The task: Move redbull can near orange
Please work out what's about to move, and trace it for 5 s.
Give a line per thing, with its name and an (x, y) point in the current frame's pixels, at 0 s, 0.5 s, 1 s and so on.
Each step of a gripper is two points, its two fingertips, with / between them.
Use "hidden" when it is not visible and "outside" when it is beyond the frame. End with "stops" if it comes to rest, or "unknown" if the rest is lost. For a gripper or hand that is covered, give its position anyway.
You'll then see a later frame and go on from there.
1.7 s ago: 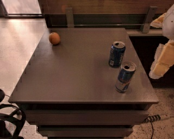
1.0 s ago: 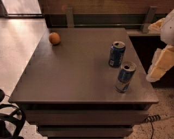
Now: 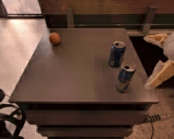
Red Bull can: (126, 77) (126, 77) (126, 77) (126, 77) (126, 77) (126, 77) (125, 77) (125, 77) (125, 77) (125, 77) (122, 74)
robot gripper: (144, 38)/(146, 87) (142, 44)/(144, 90) (139, 50)/(139, 92) (135, 52)/(135, 93) (133, 55)/(133, 95) (132, 57)/(132, 98) (128, 59)/(128, 99) (123, 62)/(124, 97) (118, 67)/(119, 89) (115, 72)/(115, 83) (113, 69)/(113, 79)

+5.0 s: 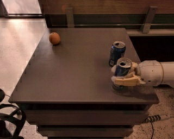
Red Bull can: (122, 74) (114, 59) (107, 45) (100, 31) (97, 22) (99, 19) (97, 21) (91, 26) (85, 31) (81, 33) (79, 34)
robot gripper: (113, 69)/(113, 79) (105, 56)/(105, 65) (98, 43)/(98, 50) (92, 30)/(91, 36) (89, 20)/(89, 26) (92, 18)/(91, 23) (90, 20)/(89, 25) (85, 25)/(84, 29) (79, 30)/(78, 34) (76, 31)/(74, 36) (74, 31)/(72, 37)

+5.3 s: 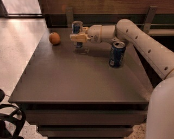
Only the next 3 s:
Red Bull can: (78, 34) (77, 35) (76, 36) (75, 37) (73, 37) (72, 37) (71, 37)
robot gripper: (73, 32)/(70, 37) (72, 33)/(70, 38) (71, 33)/(69, 38) (70, 33)/(68, 39) (69, 34)/(67, 39) (67, 34)/(65, 39) (66, 34)/(64, 40)

